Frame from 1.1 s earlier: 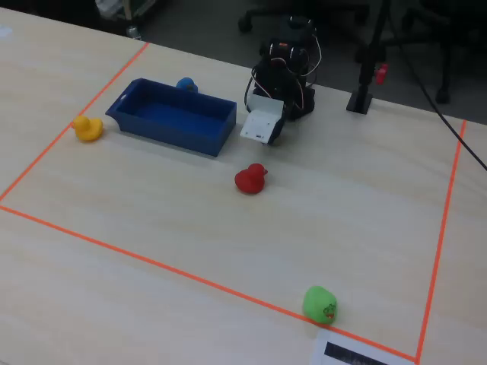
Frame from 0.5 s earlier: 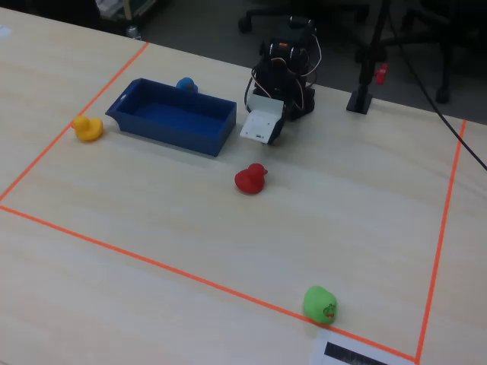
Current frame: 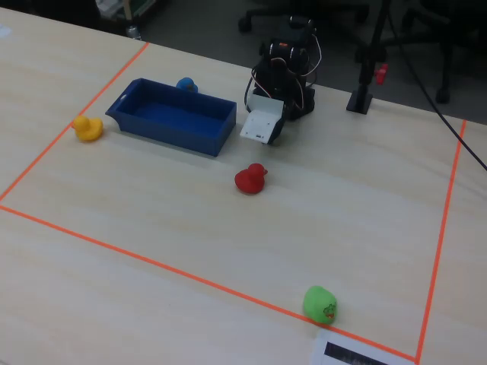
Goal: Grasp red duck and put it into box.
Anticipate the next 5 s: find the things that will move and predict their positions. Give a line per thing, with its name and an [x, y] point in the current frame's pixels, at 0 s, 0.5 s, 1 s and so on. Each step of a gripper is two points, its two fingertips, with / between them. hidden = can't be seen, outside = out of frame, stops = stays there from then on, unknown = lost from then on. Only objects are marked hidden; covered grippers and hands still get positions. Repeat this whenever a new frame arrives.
red duck: [250, 179] [250, 179] [250, 179] [250, 179] [250, 179] [250, 179] [249, 179] [240, 174] [214, 154] [149, 103] [152, 88]
gripper: [265, 145]/[265, 145] [265, 145]/[265, 145] [265, 145]/[265, 145] [266, 145]/[266, 145] [252, 162]/[266, 165] [245, 170]/[276, 180] [233, 173]/[262, 187] [234, 176]/[246, 181] [226, 162]/[230, 165] [154, 110]/[156, 113] [148, 81]/[147, 84]

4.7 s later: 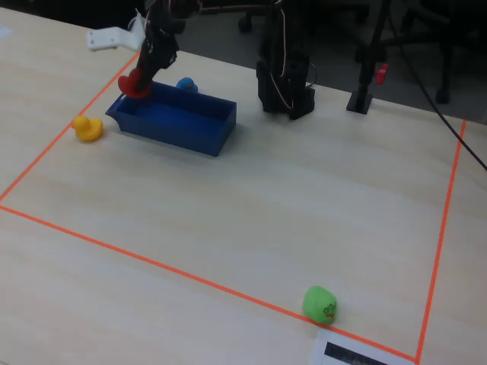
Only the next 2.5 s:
red duck: [135, 84] [164, 90] [171, 121] stops
gripper: [135, 87]/[136, 90] [164, 90]/[164, 93] [159, 92]/[158, 104] [159, 84]/[159, 85] [244, 134]/[244, 134] [265, 146]/[265, 146]

